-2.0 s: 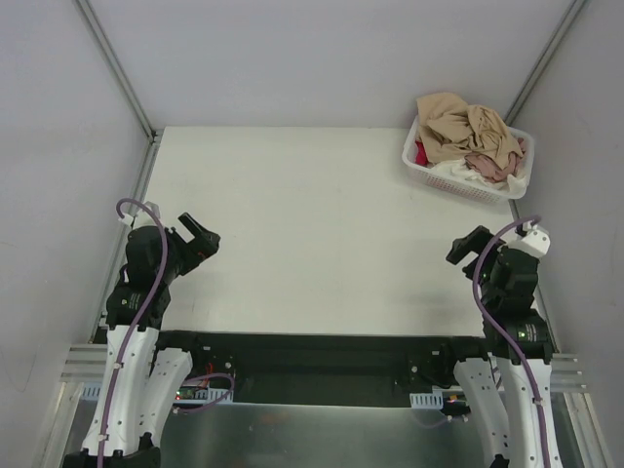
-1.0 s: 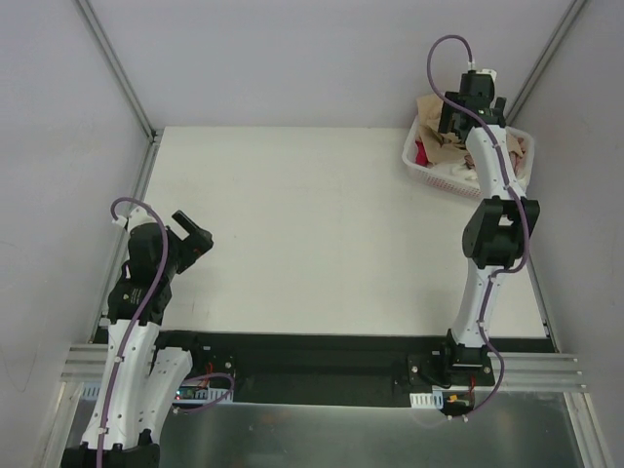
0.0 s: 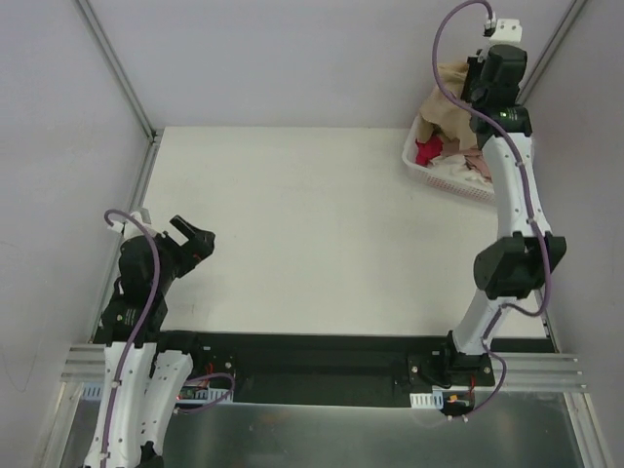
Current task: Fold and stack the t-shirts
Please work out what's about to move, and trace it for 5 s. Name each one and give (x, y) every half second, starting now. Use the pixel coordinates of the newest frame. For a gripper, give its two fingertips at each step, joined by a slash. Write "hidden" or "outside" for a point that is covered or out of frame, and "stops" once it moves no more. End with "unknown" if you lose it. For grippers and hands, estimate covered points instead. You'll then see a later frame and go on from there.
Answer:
beige t-shirt: (458, 109) (364, 146) (301, 186) (340, 237) (341, 239) (341, 239) (342, 241) (330, 244) stops
robot's left gripper: (185, 252)/(212, 232) (189, 255)/(214, 240) (193, 263)/(218, 247) (206, 280)/(230, 258) (211, 291)/(231, 269) (226, 273)/(235, 263) (239, 273)/(239, 273) (226, 265)/(226, 265) (224, 267)/(224, 266) (223, 266)/(223, 266) (208, 234)/(208, 234)
robot's right gripper: (475, 79)/(475, 79) (388, 59)/(388, 59) (346, 107)/(346, 107) (405, 207)/(434, 214) (421, 241)/(453, 254) (424, 251)/(456, 264) (423, 255)/(455, 268) (407, 237)/(437, 249) (387, 250)/(412, 260) (391, 257)/(392, 258) (435, 217)/(435, 217)

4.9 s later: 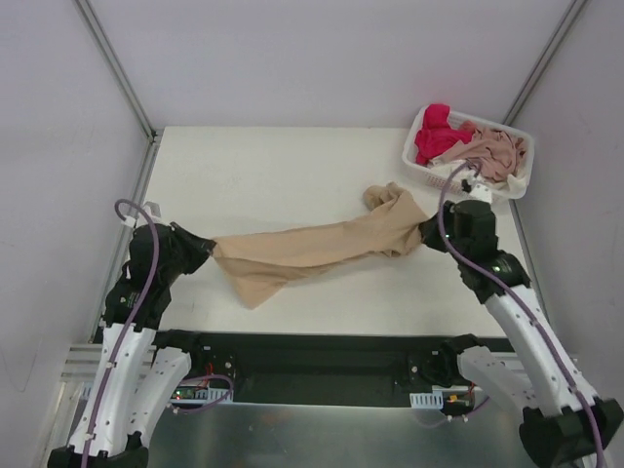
beige t-shirt: (322, 244) (376, 237) (351, 250) (319, 264) (323, 258) (328, 254) stops
robot's left gripper: (212, 241)/(212, 241) (150, 200)/(150, 200) (62, 244)/(62, 244) (172, 152)/(175, 149) (173, 183)/(204, 162) (224, 246)/(254, 229) (231, 256)/(261, 239) (233, 261)/(262, 245) (231, 274)/(260, 259) stops
robot's right gripper: (422, 225)/(422, 225) (529, 193)/(529, 193) outside (410, 104)/(410, 104) (365, 152)/(396, 156) (357, 173)/(387, 175) (345, 179)/(372, 184) (350, 178)/(368, 183) (359, 177)/(359, 177) (347, 135)/(353, 138) (340, 150)/(365, 153)

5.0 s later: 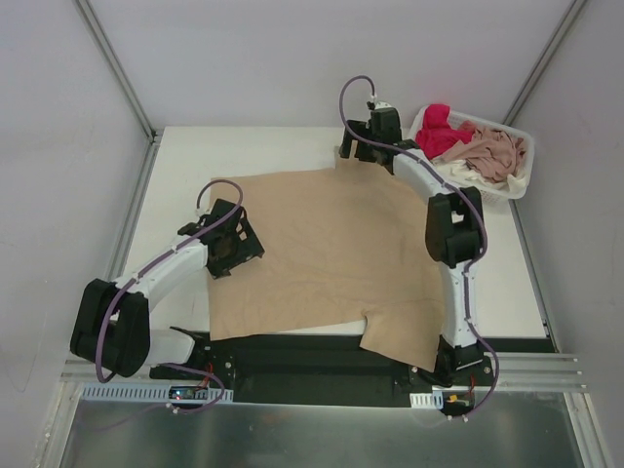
beige t-shirt: (329, 252) (329, 252) (322, 252) (302, 260) (291, 271) (292, 271) (293, 270) (294, 269) (296, 265) (296, 265) (302, 250)
robot's left gripper: (231, 271)/(260, 255) (232, 269)/(261, 253) (223, 265)/(249, 246) (198, 272)/(222, 250) (190, 266)/(215, 243) (225, 265)/(253, 248) (229, 271)/(257, 255) (229, 271)/(257, 255) (229, 265)/(258, 250) (226, 253)/(255, 236) (231, 257)/(259, 242)
robot's right gripper: (341, 151)/(368, 154) (365, 204)/(395, 207) (361, 233)/(391, 234) (331, 264)/(361, 264) (321, 247)/(352, 244) (344, 183)/(370, 178) (351, 174)/(365, 172) (360, 160)/(360, 160) (357, 146)/(383, 133) (353, 196)/(385, 192) (354, 237)/(384, 238)

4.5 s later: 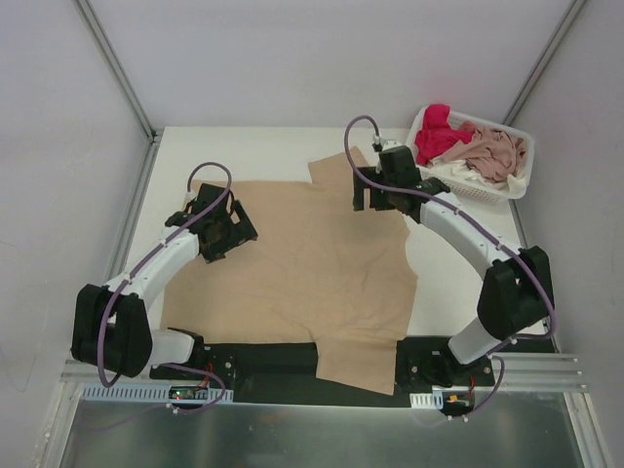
beige t-shirt: (296, 265) (302, 249) (309, 232) (305, 225) stops
robot's left gripper: (226, 254)/(255, 237) (231, 256)/(260, 241) (240, 227)/(267, 213) (236, 212)/(263, 196) (190, 291)/(218, 267) (181, 307)/(197, 287) (184, 300)/(193, 289) (190, 289)/(190, 289) stops
robot's right gripper: (354, 203)/(385, 201) (354, 235)/(384, 236) (359, 203)/(387, 208) (361, 199)/(389, 202) (367, 256)/(399, 255) (375, 264)/(407, 264) (377, 266)/(409, 266) (376, 269)/(408, 268) (359, 315)/(389, 301) (346, 339)/(364, 323) (356, 333)/(359, 330)

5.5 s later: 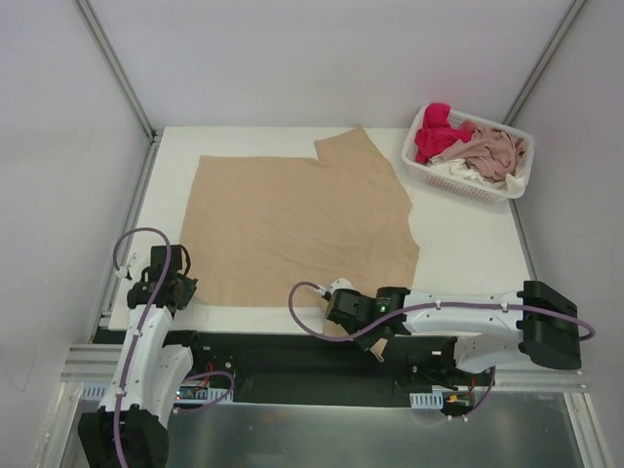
beige t-shirt: (305, 234) (306, 235) (304, 218) (303, 214) (302, 210) (302, 210) (302, 210) (303, 211) (304, 214) (306, 220) (316, 252)
robot's left gripper: (188, 292)/(188, 292) (190, 292)/(190, 292) (192, 255)/(192, 255) (196, 233)/(196, 233) (199, 225)/(199, 225) (193, 223)/(214, 198) (210, 235)/(234, 212) (212, 238)/(236, 215) (222, 244)/(245, 222) (218, 270)/(242, 248) (221, 297)/(242, 272)
robot's right gripper: (362, 340)/(362, 340) (370, 315)/(371, 315) (377, 250)/(377, 250) (379, 217)/(379, 217) (372, 210)/(373, 209) (363, 197)/(391, 183) (346, 220)/(376, 213) (326, 196)/(354, 190) (346, 228)/(376, 225) (349, 261)/(378, 257) (358, 302)/(388, 296)

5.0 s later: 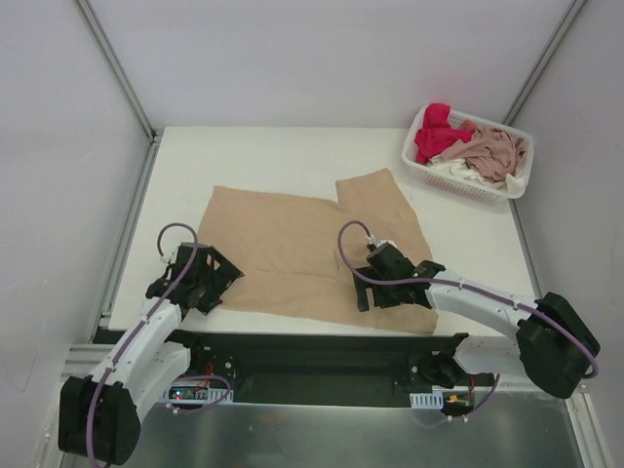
robot's left gripper: (220, 300)/(241, 275) (203, 296)/(226, 269) (206, 205)/(232, 180) (209, 182)/(232, 164) (202, 182)/(222, 165) (200, 188)/(224, 174) (199, 193)/(223, 181) (207, 195)/(222, 185) (210, 199)/(215, 194) stops
robot's right gripper: (359, 305)/(390, 299) (365, 279)/(398, 273) (372, 243)/(405, 239) (376, 239)/(409, 238) (375, 238)/(407, 238) (376, 237)/(408, 236) (377, 236)/(408, 234) (376, 238)/(408, 237) (376, 240)/(407, 239) (369, 201)/(400, 199) (364, 160)/(391, 161)

